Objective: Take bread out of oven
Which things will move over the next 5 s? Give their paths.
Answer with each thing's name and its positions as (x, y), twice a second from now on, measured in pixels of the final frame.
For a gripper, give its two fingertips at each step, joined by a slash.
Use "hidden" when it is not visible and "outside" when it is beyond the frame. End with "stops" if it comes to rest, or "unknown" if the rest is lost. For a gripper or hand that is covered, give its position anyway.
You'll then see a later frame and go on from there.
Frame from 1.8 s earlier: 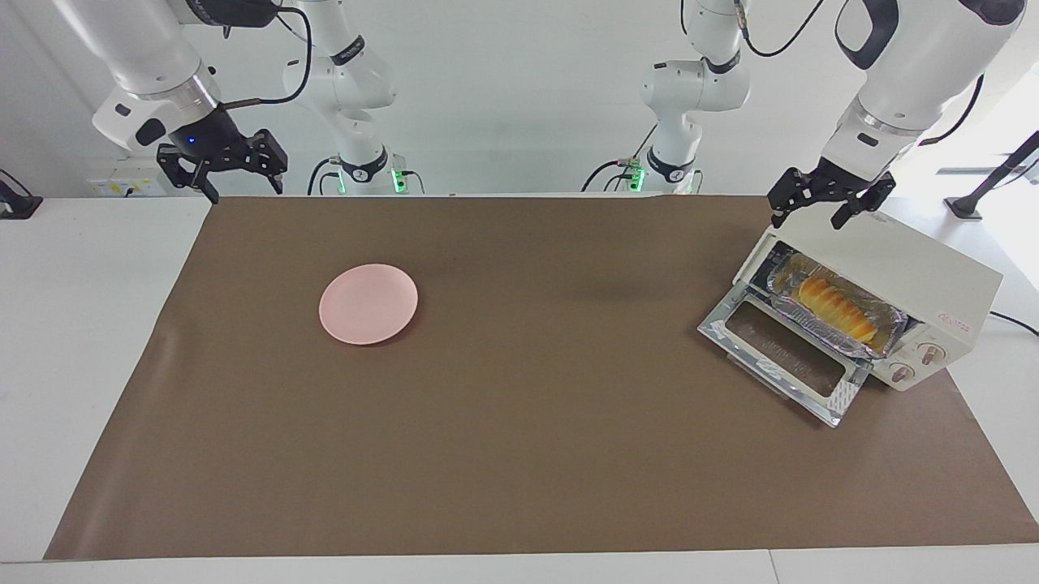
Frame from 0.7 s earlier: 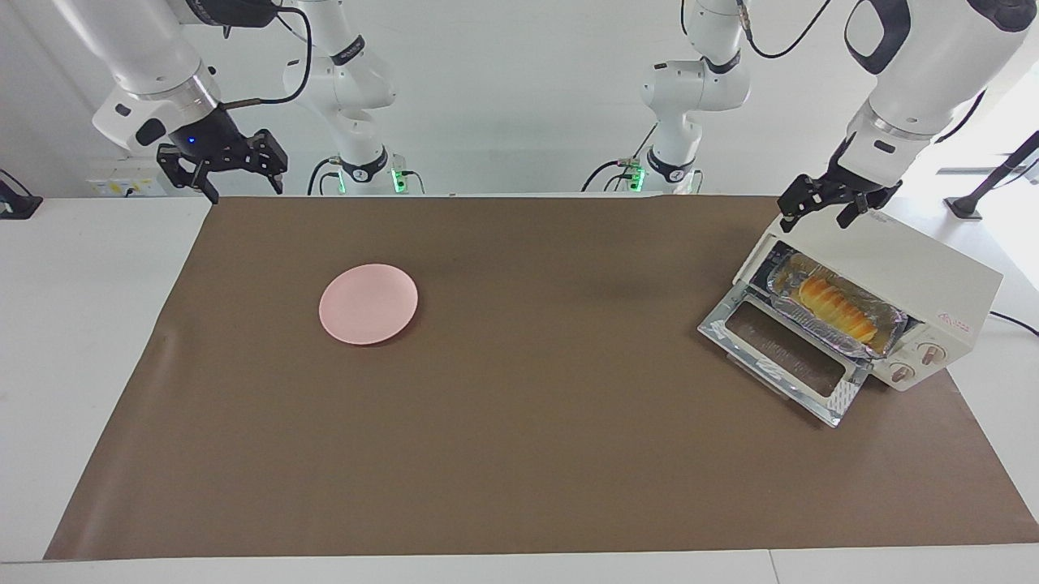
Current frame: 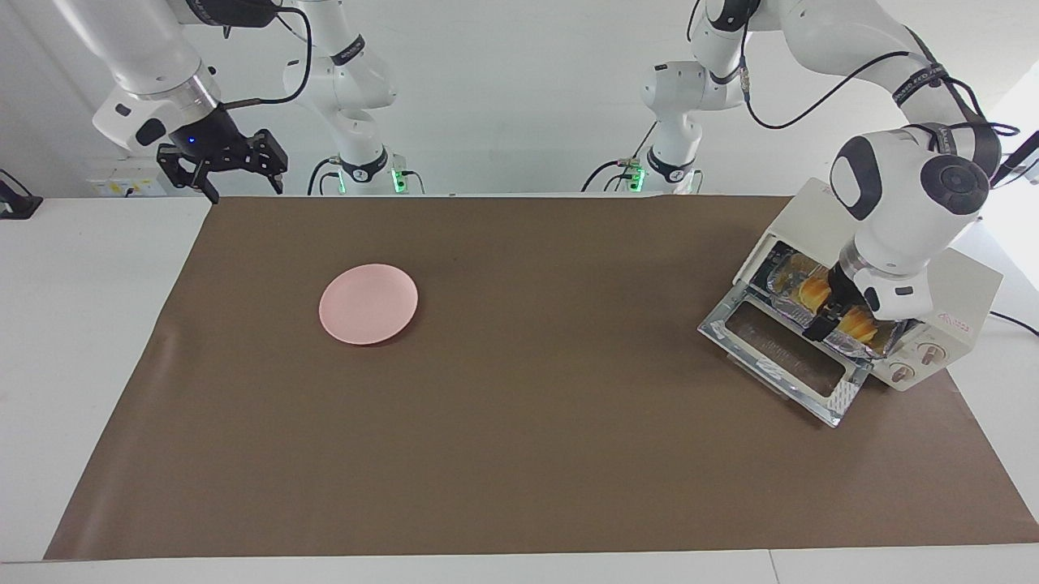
foil tray: (834, 305) (832, 305) (780, 315) (729, 324) (659, 331) (594, 336) (559, 341) (542, 341) stops
yellow bread loaf: (836, 308) (834, 309) (783, 319) (733, 330) (661, 337) (592, 344) (560, 349) (549, 350) stops
robot's left gripper: (814, 337)/(836, 300) (804, 349)/(820, 312) (802, 332)/(805, 324) (774, 343)/(775, 343) (608, 328)/(609, 327) (540, 335)/(541, 335) (521, 337)/(522, 337) (492, 333)/(519, 333) (553, 342)/(600, 334) (713, 271)/(762, 264) (754, 202)/(805, 197)
robot's right gripper: (217, 198)/(277, 190) (217, 198)/(276, 190) (217, 198)/(276, 190) (216, 198)/(275, 190) (214, 198)/(273, 190) (211, 198)/(271, 190) (205, 197)/(265, 190) (205, 197)/(264, 190) (233, 204)/(293, 196) (341, 253)/(395, 249) (460, 306)/(508, 307)

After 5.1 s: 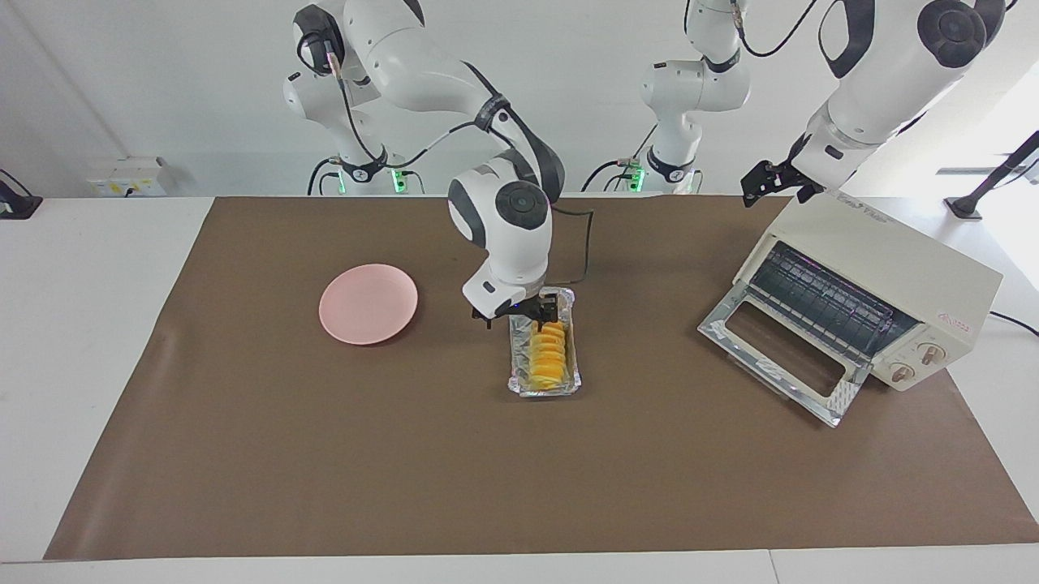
foil tray: (542, 341) (542, 341) (542, 341) (532, 351) (458, 377) (382, 406) (356, 427) stops
yellow bread loaf: (549, 350) (549, 350) (549, 350) (537, 360) (466, 386) (392, 414) (367, 433) (368, 434) (369, 435) (368, 436) (360, 427)
robot's left gripper: (751, 202)/(802, 198) (750, 209)/(801, 207) (749, 208)/(801, 208) (750, 208)/(802, 209) (750, 209)/(802, 209) (755, 219)/(808, 219) stops
robot's right gripper: (482, 320)/(528, 323) (485, 354)/(530, 358) (496, 361)/(517, 363) (502, 366)/(502, 366) (417, 393)/(418, 393) (340, 429)/(341, 429) (323, 453)/(324, 453) (312, 435)/(350, 430) (330, 432)/(374, 425) (339, 442)/(379, 435) (352, 437)/(360, 436)

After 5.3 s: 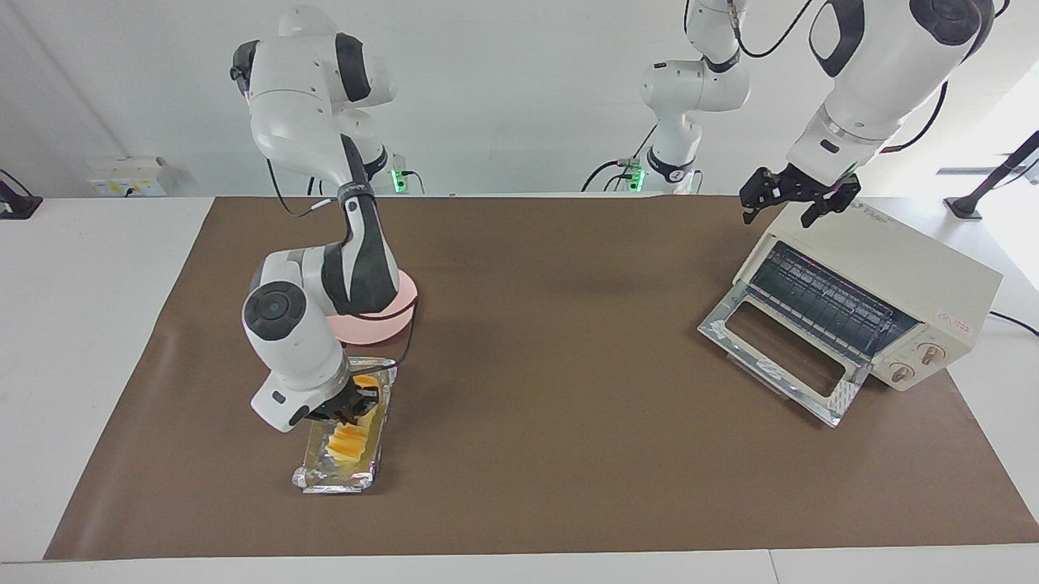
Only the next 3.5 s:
yellow bread loaf: (354, 419) (347, 357) (351, 304) (372, 300) (380, 308) stops
robot's right gripper: (346, 421)/(350, 420) (333, 352)/(338, 352) (344, 292)/(348, 291) (369, 299)/(373, 299) (373, 310)/(381, 309) (334, 293)/(378, 288) (264, 232)/(322, 222) (239, 193)/(300, 184)

